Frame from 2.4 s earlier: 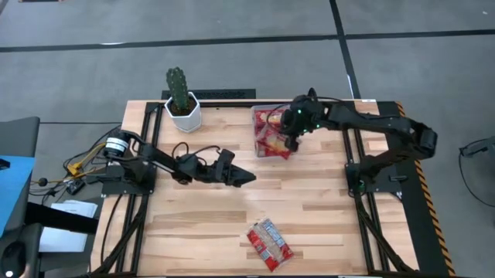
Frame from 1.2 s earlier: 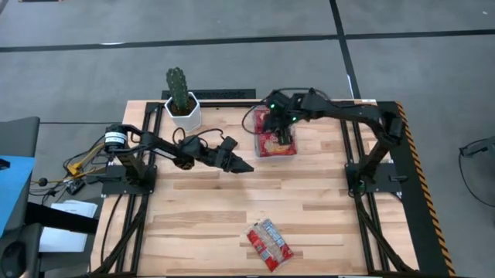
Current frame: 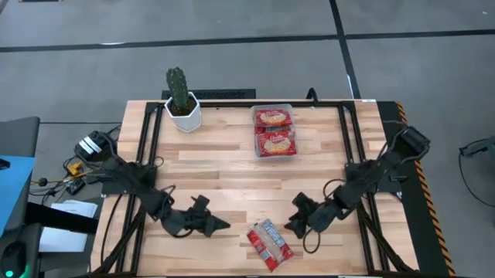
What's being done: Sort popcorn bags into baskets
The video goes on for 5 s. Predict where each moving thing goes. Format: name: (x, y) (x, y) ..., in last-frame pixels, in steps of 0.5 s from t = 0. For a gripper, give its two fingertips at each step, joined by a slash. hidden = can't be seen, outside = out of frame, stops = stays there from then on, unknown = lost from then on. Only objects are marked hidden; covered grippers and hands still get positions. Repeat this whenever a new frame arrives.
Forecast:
red and tan popcorn bag: (270, 245) (270, 245) (270, 245) (268, 245) (267, 247) (266, 248) (266, 246) (259, 245) (250, 247) stops
robot's left gripper: (228, 224)/(230, 227) (243, 253)/(247, 257) (253, 251)/(258, 254) (254, 244)/(259, 247) (251, 238)/(257, 239) (252, 234)/(259, 234) (254, 227)/(261, 227) (259, 195)/(266, 198) (242, 196)/(248, 201) (234, 211)/(235, 220) (226, 247)/(227, 258)
robot's right gripper: (285, 227)/(290, 220) (279, 241)/(285, 234) (273, 241)/(279, 234) (267, 235)/(273, 228) (265, 242)/(271, 234) (260, 228)/(265, 220) (284, 222)/(289, 211) (292, 263)/(294, 250) (278, 260)/(283, 248) (263, 251)/(267, 238) (258, 252)/(261, 239)

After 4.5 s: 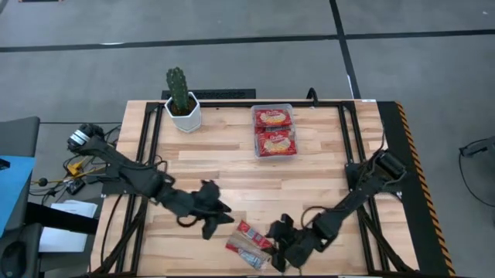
red and tan popcorn bag: (250, 246) (250, 246) (249, 219) (251, 208) (251, 208) (251, 208) (251, 209) (251, 210) (251, 211) (249, 213) (246, 215)
robot's left gripper: (234, 211)/(235, 220) (226, 247)/(227, 258) (226, 244)/(228, 254) (230, 229)/(227, 240) (212, 198)/(212, 204) (220, 215)/(222, 219) (239, 224)/(242, 227) (238, 211)/(243, 212) (237, 209)/(242, 209) (238, 207)/(243, 207) (238, 205)/(244, 205)
robot's right gripper: (263, 251)/(267, 238) (258, 252)/(261, 239) (255, 224)/(260, 212) (263, 204)/(269, 190) (281, 195)/(288, 184) (266, 203)/(272, 193) (263, 207)/(268, 197) (259, 207)/(263, 197) (261, 203)/(266, 194) (254, 212)/(259, 203) (251, 217)/(254, 210)

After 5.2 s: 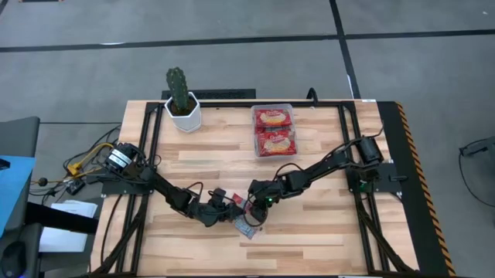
red and tan popcorn bag: (244, 215) (242, 212) (250, 177) (258, 141) (270, 124) (273, 125) (274, 130) (272, 133) (271, 136) (271, 131) (272, 125)
robot's left gripper: (238, 205)/(244, 205) (238, 201)/(243, 202) (222, 167)/(225, 169) (207, 159)/(212, 161) (208, 160)/(214, 163) (209, 161)/(215, 164) (208, 164)/(214, 167) (209, 168)/(214, 171) stops
robot's right gripper: (252, 212)/(254, 209) (251, 204)/(251, 203) (248, 172)/(248, 172) (255, 142)/(255, 142) (275, 123)/(275, 123) (285, 122)/(286, 121) (278, 143)/(282, 139) (280, 142)/(285, 133) (276, 149)/(275, 143) (271, 156)/(271, 152) (261, 135)/(261, 131)

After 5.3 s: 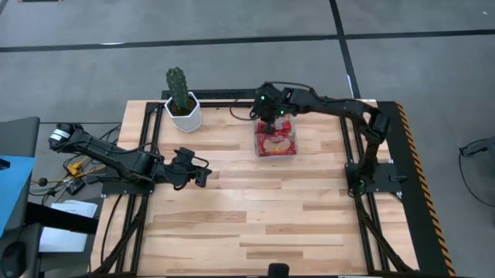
robot's left gripper: (207, 168)/(212, 171) (205, 146)/(210, 153) (175, 134)/(175, 141) (187, 159)/(185, 165) (194, 167)/(192, 174) stops
robot's right gripper: (260, 118)/(260, 115) (305, 101)/(306, 96) (366, 120)/(367, 116) (321, 137)/(320, 134) (306, 155)/(306, 152) (304, 165)/(305, 162) stops

